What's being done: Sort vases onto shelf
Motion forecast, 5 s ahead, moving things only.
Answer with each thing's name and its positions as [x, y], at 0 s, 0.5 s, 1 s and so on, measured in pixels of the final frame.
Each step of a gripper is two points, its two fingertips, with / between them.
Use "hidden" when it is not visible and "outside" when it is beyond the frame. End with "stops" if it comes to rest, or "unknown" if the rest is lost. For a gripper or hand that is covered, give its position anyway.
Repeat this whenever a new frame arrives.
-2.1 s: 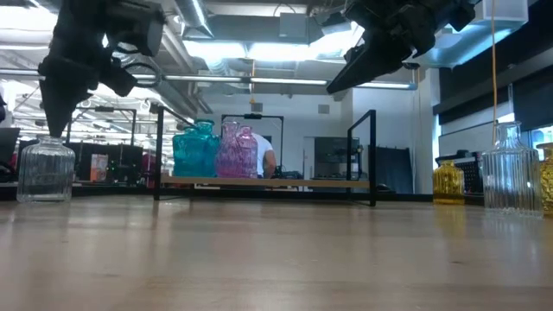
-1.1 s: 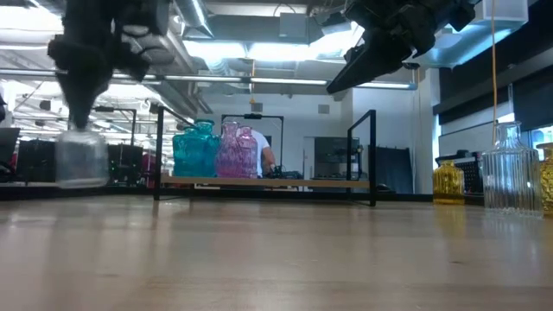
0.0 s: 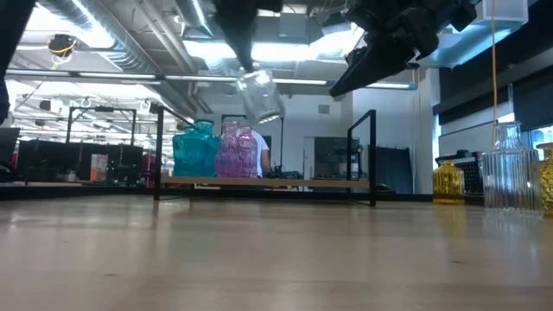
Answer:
small clear ribbed vase: [259, 93] [280, 117] [277, 133] [275, 149] [273, 157] stops
robot's left gripper: [247, 70]/[247, 69] [273, 97]/[273, 97] [273, 118]/[274, 118] [274, 131]/[274, 132] [270, 139]/[271, 140] [270, 139]/[271, 140] [277, 133]/[278, 135] [258, 61]/[258, 57] outside outside outside
robot's right gripper: [340, 89]/[331, 94] [357, 111]/[349, 114] [373, 128]/[364, 130] [385, 132]/[375, 134] [381, 118]/[371, 121] [378, 116]/[369, 119] [378, 116]/[369, 119] [376, 114]/[367, 118] [369, 112]/[360, 116] [371, 52]/[356, 63] outside/[384, 1]

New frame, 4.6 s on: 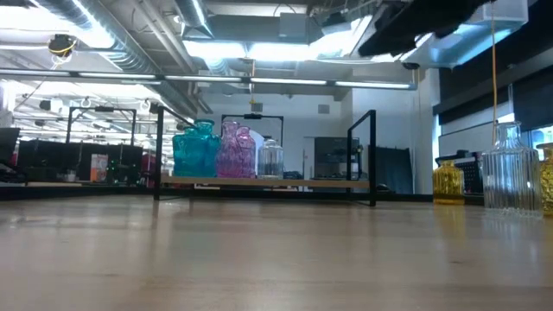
squat clear glass vase: hidden hidden hidden hidden hidden hidden [112, 45] [164, 44] [231, 62] [266, 107] [273, 141]
robot's left gripper: outside outside outside outside outside outside outside [164, 9]/[161, 6] [226, 47]/[224, 46] [267, 87]/[265, 87] [263, 137]/[262, 137]
robot's right gripper: [378, 40]/[362, 53] outside/[382, 3] [403, 15]/[377, 36] [402, 14]/[376, 35] [403, 15]/[377, 36] [403, 15]/[377, 36] [395, 20]/[372, 37] [370, 29]/[358, 37] [343, 37]/[340, 42] [328, 56]/[330, 58] [325, 61]/[328, 63]

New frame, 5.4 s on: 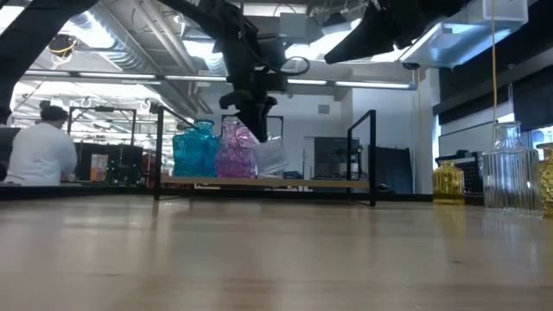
tall clear ribbed vase: [512, 174] [512, 174] [512, 174] [512, 174] [512, 174] [512, 174] [512, 174] [512, 174] [512, 174] [504, 172] [458, 163]
robot's left gripper: [264, 141]/[263, 141] [263, 145]/[261, 146] [266, 142]/[262, 143] [282, 103]/[279, 103] [258, 88]/[254, 85] [210, 103]/[204, 102] [204, 107]/[197, 105] [206, 111]/[200, 110] stops
robot's right gripper: [325, 62]/[328, 62] [324, 59]/[326, 59] [324, 59]/[326, 59] [324, 59]/[326, 59] [341, 52]/[342, 56] [409, 41]/[406, 54] [459, 57]/[459, 67] [498, 98]/[505, 104] [493, 123]/[502, 127] [503, 138]/[509, 139] [457, 122]/[458, 126]

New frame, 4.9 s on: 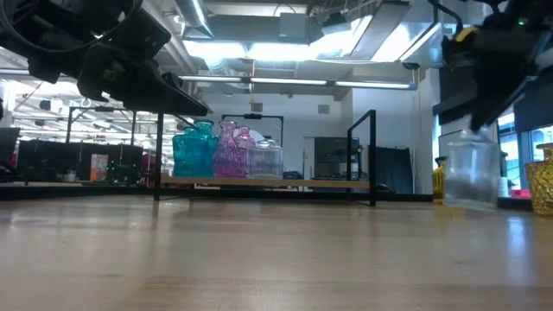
tall clear ribbed vase: [473, 167] [398, 147] [328, 124] [290, 139] [272, 145] [263, 147] [256, 148] [255, 148] [257, 147] stops
robot's right gripper: [471, 129]/[473, 132] [406, 107]/[406, 111] [334, 91]/[337, 92] [290, 105]/[294, 106] [278, 117]/[283, 118] [269, 120]/[274, 121] [261, 124]/[271, 125] [263, 125]/[269, 125] [264, 123]/[268, 123] [262, 118]/[266, 119] [260, 123]/[264, 123]

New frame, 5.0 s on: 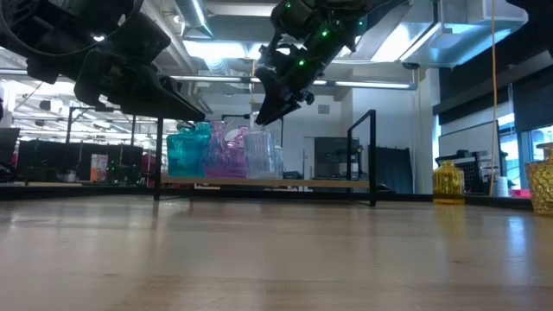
small yellow ribbed vase: [448, 183] [448, 183] [448, 183] [448, 183] [448, 183] [448, 183] [448, 183] [448, 183] [445, 183] [436, 171] [415, 141]
robot's right gripper: [260, 123]/[264, 123] [259, 123]/[268, 124] [293, 93]/[301, 94] [369, 80]/[378, 79] [413, 127]/[425, 124] [425, 154]/[437, 150] [428, 165]/[441, 160] [430, 170]/[441, 166] [431, 169]/[434, 168] [432, 161]/[432, 161] [418, 127]/[418, 127]

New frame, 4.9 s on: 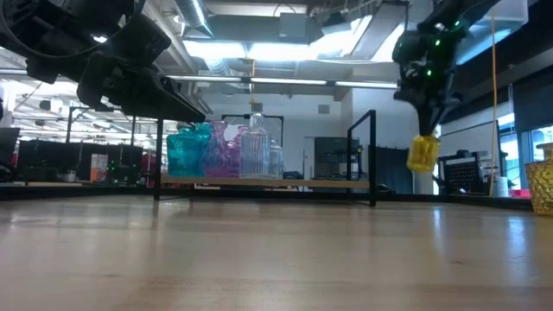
small yellow ribbed vase: [423, 151] [384, 100] [351, 103] [325, 131] [303, 153] [301, 157] stops
robot's right gripper: [423, 135]/[424, 135] [389, 84]/[389, 84] [344, 63]/[344, 63] [314, 105]/[314, 105] [306, 136]/[306, 136] [305, 139]/[306, 139] [304, 141]/[305, 141] [298, 138]/[302, 139] [292, 134]/[296, 135] [314, 125]/[317, 126] [318, 150]/[322, 149]

